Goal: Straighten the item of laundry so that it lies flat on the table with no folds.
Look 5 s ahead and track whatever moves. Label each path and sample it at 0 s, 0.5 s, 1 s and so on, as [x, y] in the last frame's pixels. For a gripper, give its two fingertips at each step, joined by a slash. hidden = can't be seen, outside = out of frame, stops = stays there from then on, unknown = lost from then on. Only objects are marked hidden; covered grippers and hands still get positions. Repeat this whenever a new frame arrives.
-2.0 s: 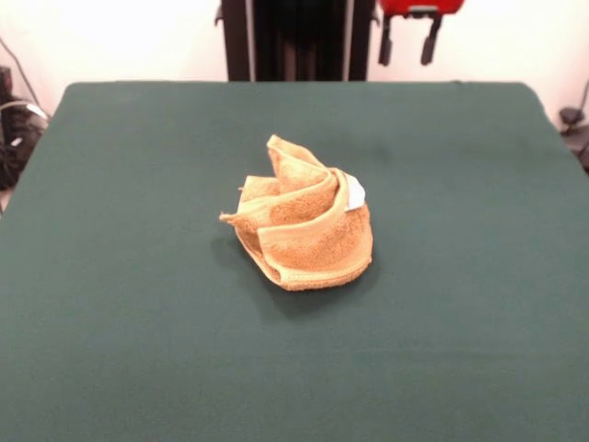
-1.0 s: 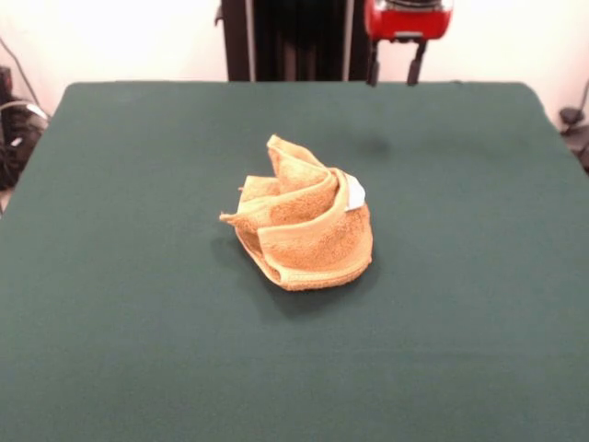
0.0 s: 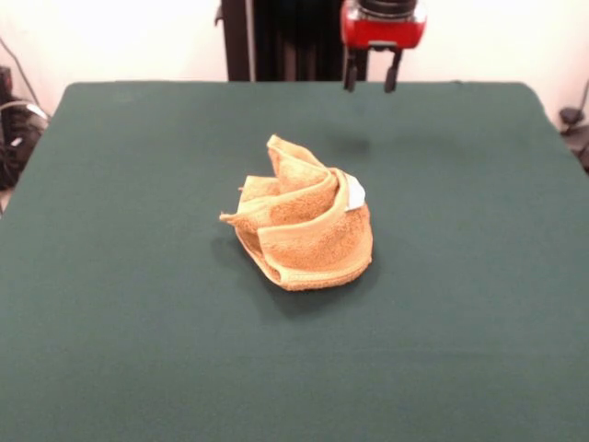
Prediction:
gripper: [384, 90]/[355, 89] [379, 93]/[349, 91] [379, 96]/[349, 95] [379, 100]/[349, 99] [379, 106]/[348, 104] [377, 110]/[346, 108] [377, 112]/[345, 111] [370, 115]/[338, 113] [368, 126]/[335, 124] [366, 135]/[333, 132] [363, 134]/[330, 132]

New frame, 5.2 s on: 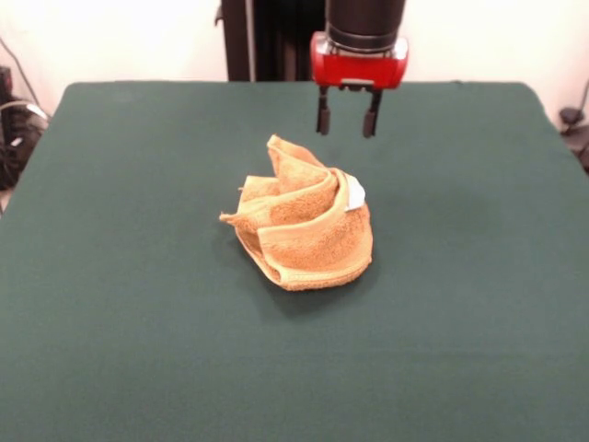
gripper: [363, 134]/[329, 132] [363, 134]/[329, 132] [359, 135]/[326, 132] [351, 144]/[317, 141] [338, 152]/[304, 148] [337, 157]/[302, 153] [335, 163]/[299, 158] [334, 170]/[298, 166] stops

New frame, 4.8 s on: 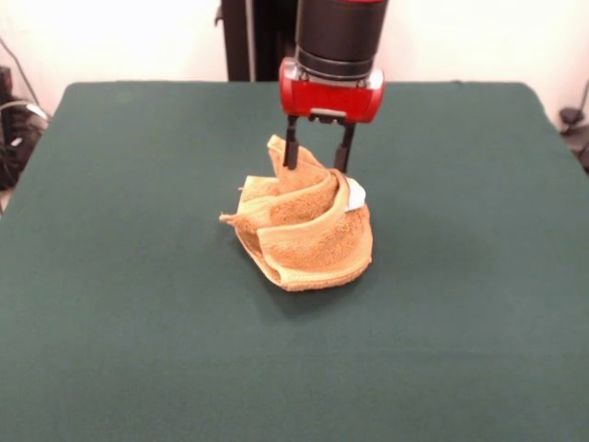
gripper: [333, 171]/[298, 167] [331, 174]/[295, 169] [333, 177]/[299, 173] [334, 177]/[300, 173] [336, 176]/[301, 172] [338, 175]/[303, 171] [338, 173]/[302, 168] [338, 164]/[301, 159] stops

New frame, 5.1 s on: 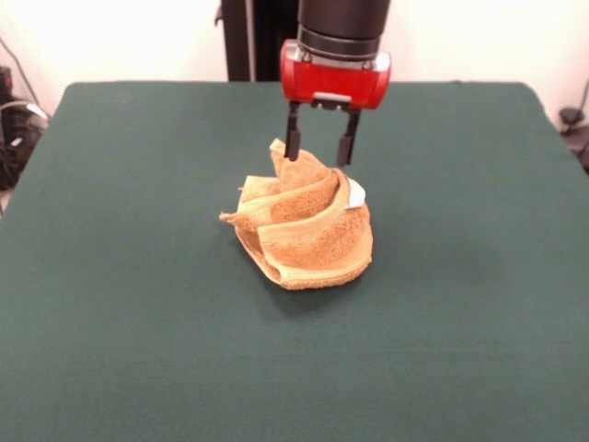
gripper: [337, 163]/[300, 158] [332, 165]/[294, 160] [329, 169]/[290, 163] [329, 173]/[290, 168] [329, 183]/[291, 178] [328, 193]/[292, 188] [327, 196]/[291, 191] [321, 190]/[321, 190] [322, 191]/[322, 191] [320, 192]/[320, 192] [296, 195]/[296, 195]

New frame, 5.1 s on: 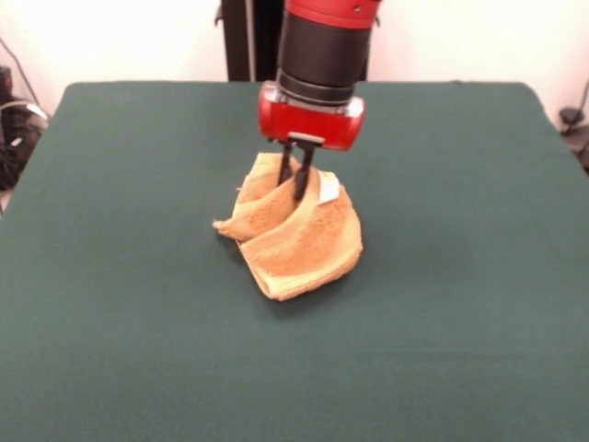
orange towel: [293, 225] [274, 227] [273, 226] [278, 222] [292, 207] [304, 196] [314, 192] [326, 187] [337, 184] [346, 185] [347, 186]
gripper: [287, 195]/[287, 195] [253, 195]/[253, 195] [257, 190]/[257, 190] [283, 178]/[283, 178] [311, 160]/[311, 160] [327, 147]/[327, 147] [342, 144]/[342, 144] [357, 134]/[357, 134] [379, 133]/[379, 133] [385, 134]/[385, 134] [388, 134]/[388, 134]

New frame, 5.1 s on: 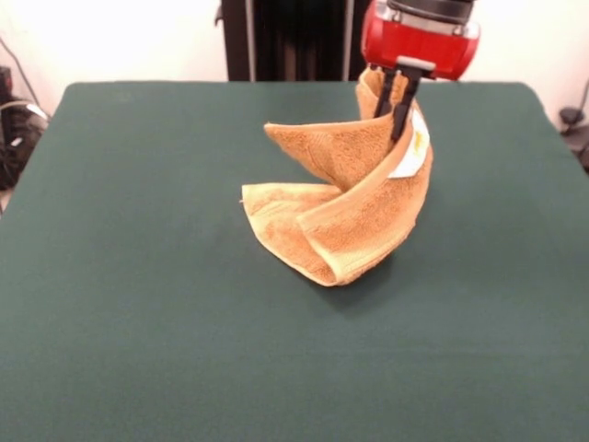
orange towel: [348, 186] [339, 179] [333, 164] [332, 153] [336, 141] [344, 129] [349, 122] [352, 120] [360, 118] [386, 112] [401, 108]
gripper: [386, 134]/[386, 134] [369, 124]/[369, 124] [352, 106]/[352, 106] [350, 93]/[350, 93] [356, 78]/[356, 78] [369, 62]/[369, 62] [373, 51]/[373, 51] [375, 47]/[375, 47] [386, 44]/[386, 44] [411, 32]/[411, 32] [428, 7]/[428, 7]

